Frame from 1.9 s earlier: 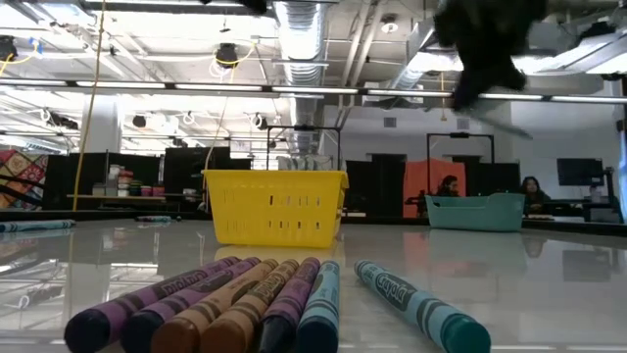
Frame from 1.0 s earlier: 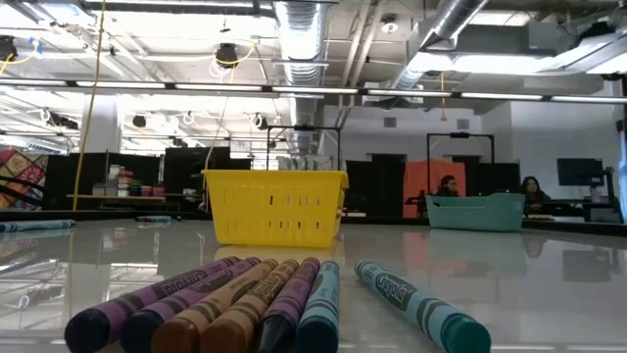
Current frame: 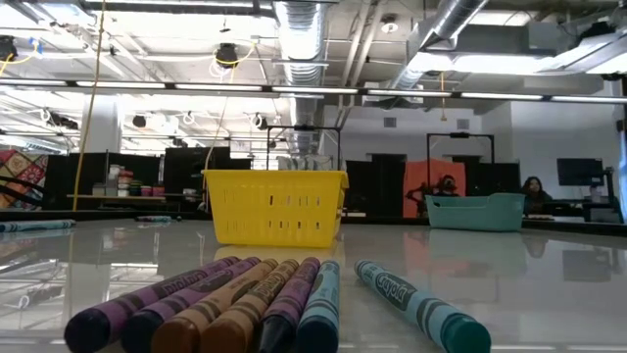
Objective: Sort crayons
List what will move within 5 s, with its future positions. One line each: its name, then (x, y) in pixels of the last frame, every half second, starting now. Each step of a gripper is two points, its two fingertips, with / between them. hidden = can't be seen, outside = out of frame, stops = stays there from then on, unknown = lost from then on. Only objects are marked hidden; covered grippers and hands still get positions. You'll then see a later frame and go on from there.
blue-green crayon: hidden hidden (104, 27) hidden hidden hidden (600, 69) hidden hidden hidden hidden
left gripper: outside outside (110, 27)/(116, 29) outside outside outside outside outside (151, 10)/(159, 7) (162, 14)/(169, 10) (169, 8)/(177, 4)
right gripper: outside outside outside outside outside (501, 19)/(506, 21) (605, 75)/(612, 77) outside outside outside outside

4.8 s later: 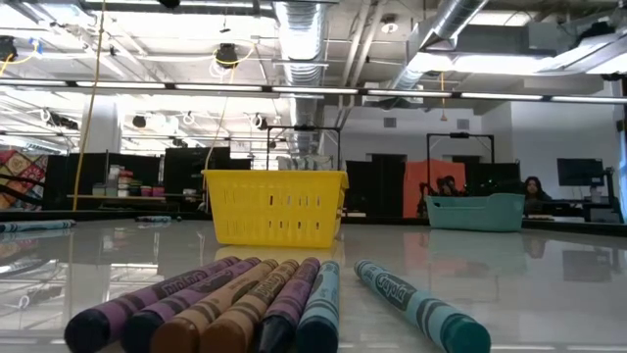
blue-green crayon: hidden hidden (602, 104) (560, 69) hidden hidden hidden hidden hidden hidden hidden
left gripper: (169, 8)/(177, 4) outside (201, 18)/(209, 13) (179, 22)/(189, 22) (181, 20)/(193, 22) (209, 13)/(221, 14) outside outside outside outside outside

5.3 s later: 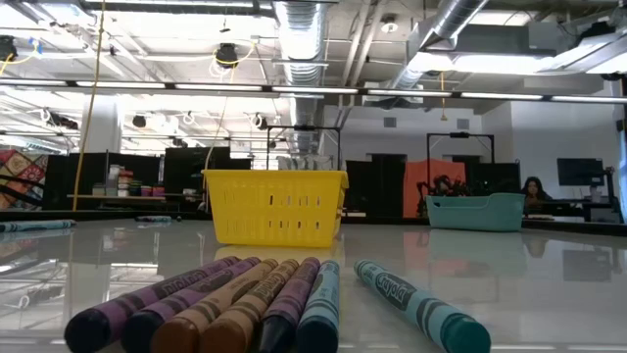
left gripper: outside outside outside outside outside outside outside outside (148, 27)/(156, 22) (182, 38)/(191, 33) (185, 39)/(194, 34)

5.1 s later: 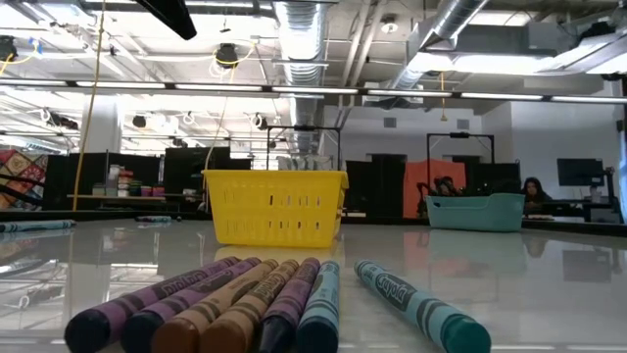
right gripper: outside outside outside (467, 10)/(490, 7) outside outside outside outside outside outside (415, 67)/(451, 65)

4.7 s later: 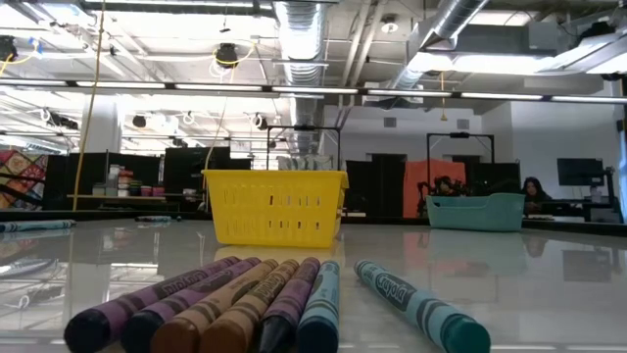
teal crayon: (415, 303) (415, 303) (415, 303) (415, 303) (415, 303) (415, 303) (438, 303) (460, 303) (471, 264) (451, 133) hidden
right gripper: outside (415, 67)/(451, 65) (432, 151)/(507, 156) (400, 150)/(481, 165) (388, 175)/(468, 184) (385, 258)/(476, 281) (412, 285)/(479, 303) (438, 305)/(485, 320) (453, 265)/(493, 274) (428, 134)/(460, 130) outside

